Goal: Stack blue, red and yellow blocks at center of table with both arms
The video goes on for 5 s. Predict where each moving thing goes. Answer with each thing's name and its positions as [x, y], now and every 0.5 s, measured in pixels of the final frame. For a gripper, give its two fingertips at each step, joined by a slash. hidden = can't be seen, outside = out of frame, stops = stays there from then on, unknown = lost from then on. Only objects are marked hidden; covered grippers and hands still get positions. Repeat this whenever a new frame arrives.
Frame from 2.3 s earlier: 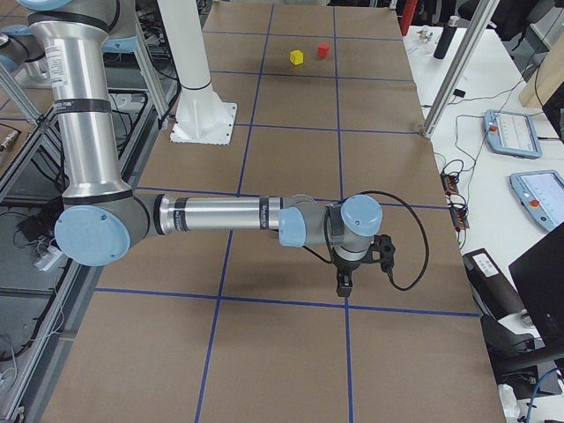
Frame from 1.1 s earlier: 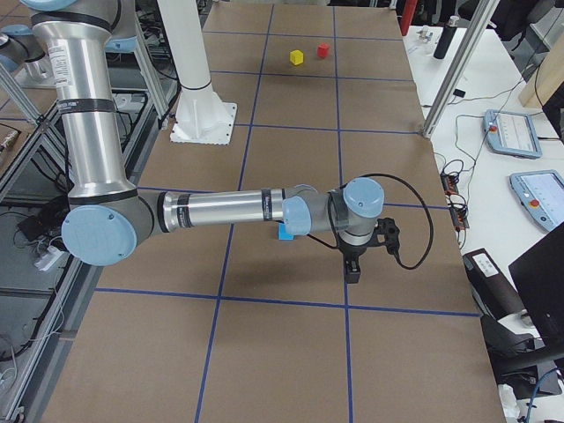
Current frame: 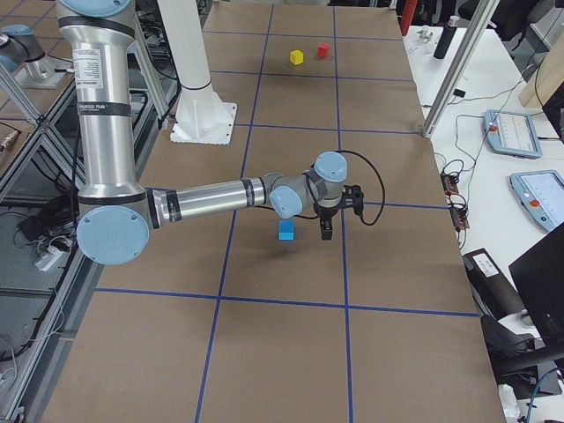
blue block: [285, 230] [285, 230] [285, 230] [285, 230] [285, 230] [285, 231] [298, 204] [317, 162] [330, 127] [326, 122] [322, 123]
robot's right gripper: [323, 213]/[325, 237] [309, 215]/[312, 237] [303, 217]/[306, 239] [295, 221]/[298, 242] [287, 223]/[290, 244] [286, 226]/[288, 241] [290, 213]/[292, 224] [320, 155]/[321, 166] [331, 123]/[332, 131] [324, 120]/[325, 127] [320, 120]/[321, 127]

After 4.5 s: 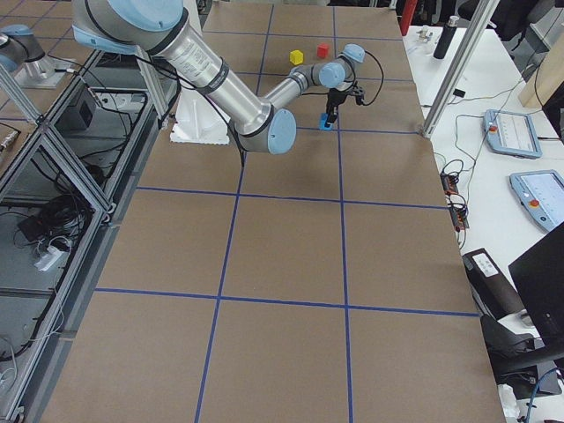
robot's left gripper: outside outside outside outside outside outside/[324, 7] [322, 18]/[320, 27] [326, 29]/[320, 37] [329, 33]/[322, 42] stops
robot's right gripper: [324, 119]/[325, 127] [320, 120]/[321, 128] [320, 120]/[320, 128] [322, 114]/[322, 127] [340, 115]/[340, 129] [355, 145]/[358, 162] [365, 171]/[373, 191] [366, 180]/[374, 201] stops

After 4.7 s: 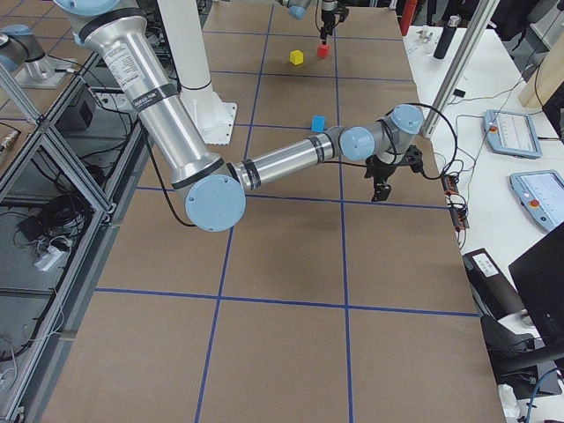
red block: [323, 50] [323, 50] [323, 50] [323, 49] [323, 46] [323, 43] [325, 47] [327, 64] [329, 80] [328, 96] [324, 106]
robot's left gripper: [329, 35]/[323, 44] [329, 37]/[324, 45] [328, 39]/[322, 48] [327, 44]/[321, 52] [326, 47]/[322, 53] [323, 46]/[320, 50] [331, 38]/[329, 42] [331, 52]/[331, 58] [331, 82]/[332, 88] [330, 98]/[330, 105] [326, 105]/[324, 112]
robot's right gripper: [367, 179]/[374, 200] [367, 179]/[373, 201] [366, 180]/[373, 202] [366, 181]/[372, 203] [366, 182]/[373, 204] [372, 186]/[379, 209] [370, 218]/[379, 244] [350, 257]/[357, 287] [329, 269]/[332, 300] stops

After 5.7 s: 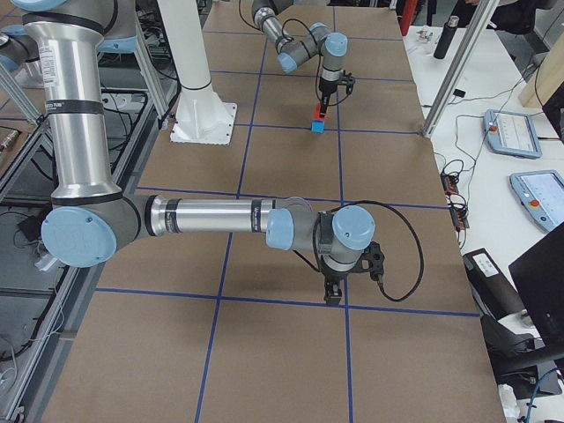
robot's left gripper: [322, 110]/[321, 117] [322, 112]/[320, 119] [322, 110]/[320, 119] [324, 106]/[322, 118] [323, 77]/[321, 88] [309, 40]/[305, 51] [295, 30]/[295, 40] [295, 38]/[301, 46] [293, 43]/[299, 51] [292, 45]/[298, 54] [293, 47]/[299, 57]

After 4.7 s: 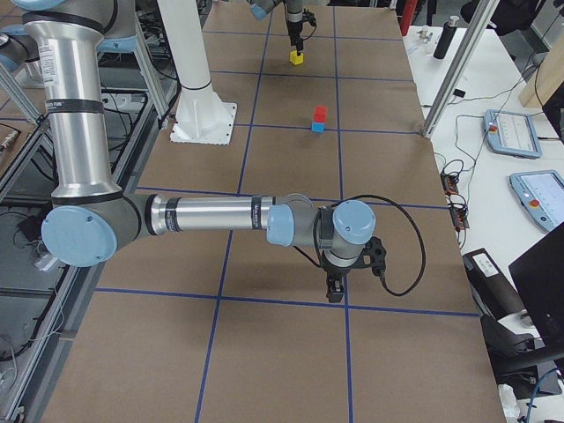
yellow block: [297, 57] [297, 57] [297, 57] [297, 57] [298, 57] [302, 57] [309, 58] [315, 60] [318, 79] [320, 92] [321, 98]
robot's left gripper: [293, 46]/[298, 55] [294, 48]/[299, 58] [294, 49]/[300, 59] [294, 51]/[299, 61] [295, 53]/[299, 61] [293, 48]/[295, 54] [300, 43]/[300, 50] [315, 59]/[314, 67] [319, 82]/[318, 90] [320, 95]/[320, 102] [320, 98]/[320, 105]

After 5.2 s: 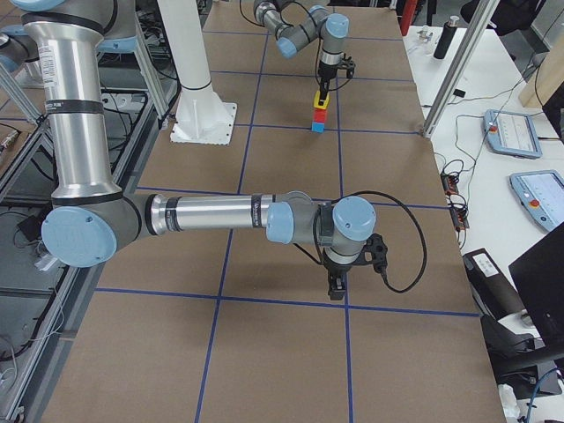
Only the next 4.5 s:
robot's left gripper: [320, 99]/[319, 107] [319, 101]/[318, 108] [319, 100]/[318, 109] [320, 96]/[319, 108] [323, 69]/[323, 81] [327, 21]/[323, 32] outside/[319, 2] outside stops

